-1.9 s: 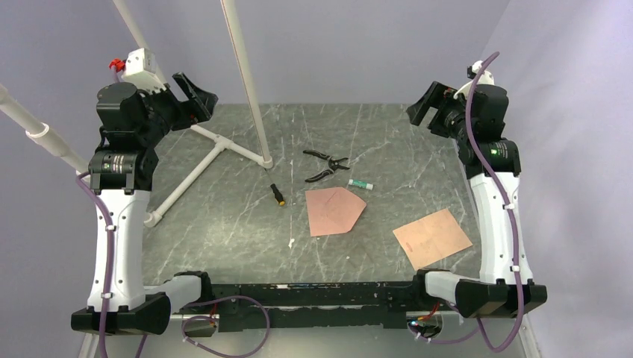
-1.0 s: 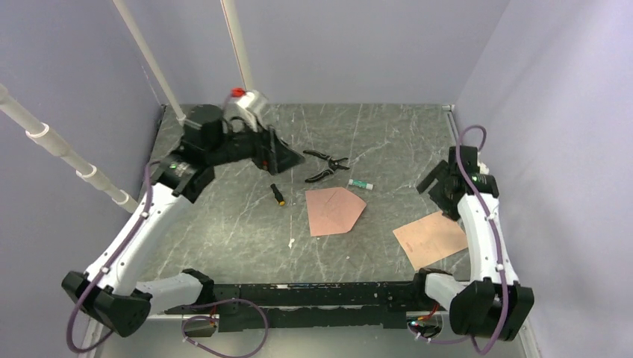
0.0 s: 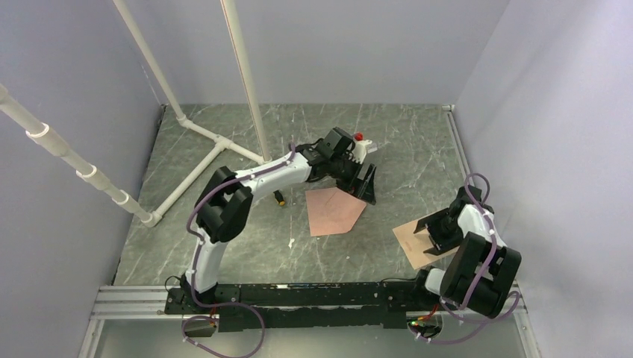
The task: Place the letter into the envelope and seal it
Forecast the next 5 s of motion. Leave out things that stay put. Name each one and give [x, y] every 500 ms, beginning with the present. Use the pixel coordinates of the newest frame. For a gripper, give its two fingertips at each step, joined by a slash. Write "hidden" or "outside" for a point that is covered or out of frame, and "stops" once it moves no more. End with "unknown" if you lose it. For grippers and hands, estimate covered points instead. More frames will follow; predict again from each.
tan paper letter: [432, 238] [410, 226] [407, 223] [407, 222] [407, 222] [407, 222] [407, 223] [409, 225] [411, 226] [394, 165] [379, 164]
robot's left gripper: [359, 195]/[375, 203] [368, 202]/[382, 206] [368, 207]/[382, 209] [363, 200]/[381, 202] [365, 215]/[383, 215] [360, 237]/[378, 231] [374, 234]/[389, 225] [378, 230]/[389, 225] [382, 228]/[382, 228] [386, 169]/[386, 169] [351, 156]/[351, 156]
robot's right gripper: [417, 233]/[426, 251] [393, 223]/[404, 239] [412, 197]/[424, 213] [415, 214]/[426, 232] [416, 222]/[422, 233] [409, 225]/[413, 236] [403, 230]/[408, 242] [399, 233]/[404, 245] [400, 230]/[406, 243] [415, 158]/[427, 175] [394, 132]/[410, 128]

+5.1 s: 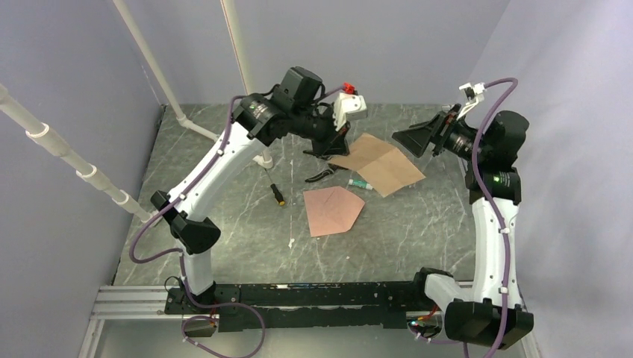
tan paper letter: [378, 164] [362, 163] [357, 159] [370, 144] [364, 146] [364, 158] [362, 162] [358, 157] [354, 150] [349, 151] [344, 151]
robot's left gripper: [349, 154]/[349, 154] [335, 153]/[335, 153] [334, 147]/[334, 147] [320, 115]/[334, 147] [329, 103]/[344, 134] [323, 131]/[325, 145] [332, 140]/[331, 150] [337, 148]/[337, 149] [331, 138]/[331, 138] [319, 130]/[319, 130] [325, 133]/[325, 133]
robot's right gripper: [393, 133]/[409, 126] [372, 157]/[383, 140] [373, 159]/[376, 156] [384, 136]/[384, 136] [380, 131]/[380, 131] [376, 147]/[376, 147] [375, 146]/[375, 146] [374, 144]/[374, 144] [376, 128]/[388, 116] [385, 114]/[404, 109] [356, 145]/[366, 127]

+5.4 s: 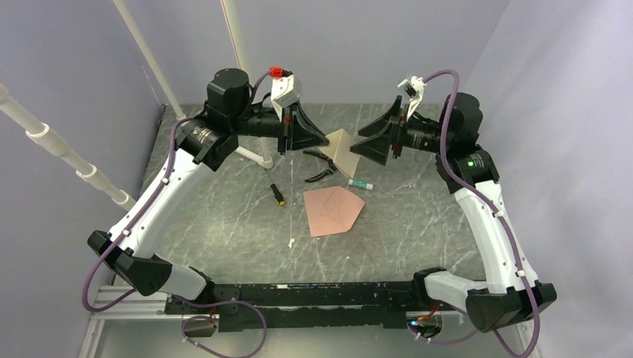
tan paper letter: [340, 151] [339, 159] [341, 147] [356, 101] [360, 85] [357, 86] [357, 93] [341, 146] [336, 158] [337, 142] [345, 102]
robot's left gripper: [329, 141]/[329, 141] [328, 151]/[328, 151] [321, 120]/[327, 145] [314, 99]/[329, 119] [341, 98]/[345, 103] [344, 100]/[346, 109] [345, 107]/[345, 107] [326, 153]/[326, 153] [320, 166]/[320, 166] [328, 135]/[327, 161] [342, 91]/[344, 102]
robot's right gripper: [351, 147]/[358, 132] [343, 157]/[344, 149] [347, 145]/[347, 144] [363, 97]/[363, 97] [362, 90]/[362, 90] [361, 91]/[361, 90] [357, 96]/[358, 94] [348, 142]/[355, 114] [342, 146]/[342, 137] [344, 125]/[344, 125] [367, 83]/[367, 83]

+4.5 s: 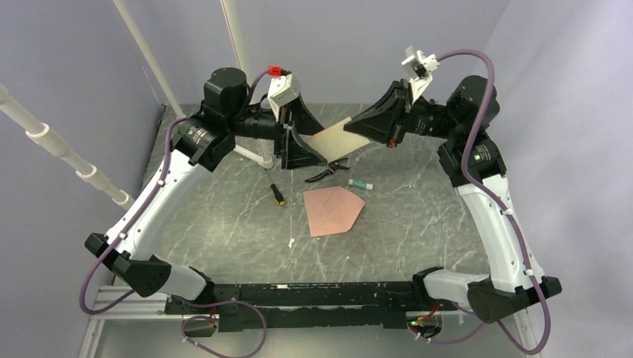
tan paper letter: [337, 141] [345, 102] [344, 120] [344, 138] [343, 151] [342, 155] [343, 150] [345, 162] [348, 193] [347, 204] [341, 208]
robot's left gripper: [328, 134]/[328, 160] [342, 91]/[344, 102] [345, 88]/[345, 88] [333, 133]/[333, 133] [328, 152]/[328, 152] [328, 151]/[328, 151] [328, 148]/[328, 148] [306, 134]/[326, 146] [296, 194]/[314, 192] [298, 207]/[312, 203] [297, 219]/[312, 215]
robot's right gripper: [344, 124]/[344, 124] [367, 82]/[367, 82] [380, 75]/[380, 75] [359, 120]/[373, 92] [347, 142]/[352, 120] [348, 154]/[352, 126] [341, 147]/[341, 147] [348, 153]/[348, 153] [350, 192]/[350, 192] [351, 202]/[351, 202] [344, 207]/[344, 207]

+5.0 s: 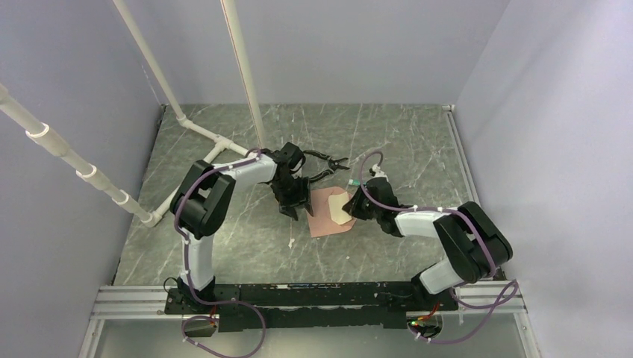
tan paper letter: [340, 208] [331, 208] [326, 208] [324, 207] stops
green and white glue stick: [361, 184] hidden hidden hidden hidden hidden hidden hidden [361, 184] [361, 184] [355, 169]
robot's left gripper: [297, 219]/[312, 215] [303, 217]/[315, 214] [304, 219]/[313, 216] [303, 219]/[310, 217] [296, 216]/[308, 214] [298, 215]/[307, 213] [299, 213]/[308, 212] [295, 202]/[313, 202] [292, 182]/[315, 184] [293, 177]/[315, 178] [294, 171]/[314, 167]
robot's right gripper: [344, 207]/[344, 208] [332, 208]/[332, 208] [321, 206]/[322, 207] [329, 201]/[340, 204] [325, 201]/[331, 202] [319, 203]/[323, 204] [319, 203]/[323, 204] [354, 171]/[369, 173] [355, 180]/[370, 173] [362, 189]/[366, 186] [356, 178]/[360, 176]

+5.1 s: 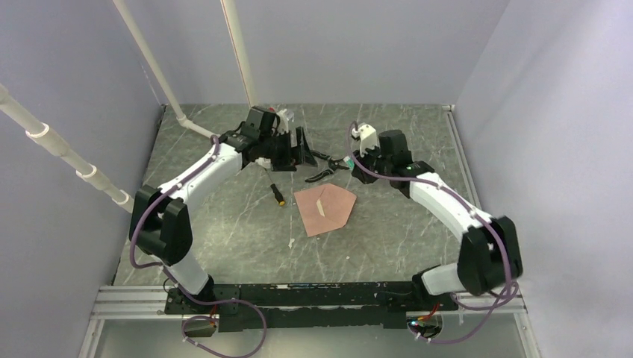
green and white glue stick: [353, 165] [336, 164] [326, 161] [324, 160] [321, 143] [321, 120] [321, 104] [321, 107] [320, 110] [316, 112] [304, 112]
robot's left gripper: [297, 169]/[317, 165] [316, 151]/[330, 145] [319, 158]/[328, 154] [323, 159]/[326, 158] [317, 136]/[320, 135] [322, 108]/[323, 107] [319, 102]/[319, 100] [318, 104]/[319, 102] [317, 107]/[318, 105] [316, 111]/[316, 109] [289, 100]/[290, 97]
robot's right gripper: [353, 174]/[356, 171] [330, 174]/[333, 170] [326, 166]/[329, 162] [323, 165]/[326, 161] [342, 133]/[355, 129] [336, 105]/[332, 115] [330, 105]/[326, 110] [328, 106]/[325, 111] [325, 109]/[324, 113] [328, 115]/[327, 116] [358, 108]/[357, 107]

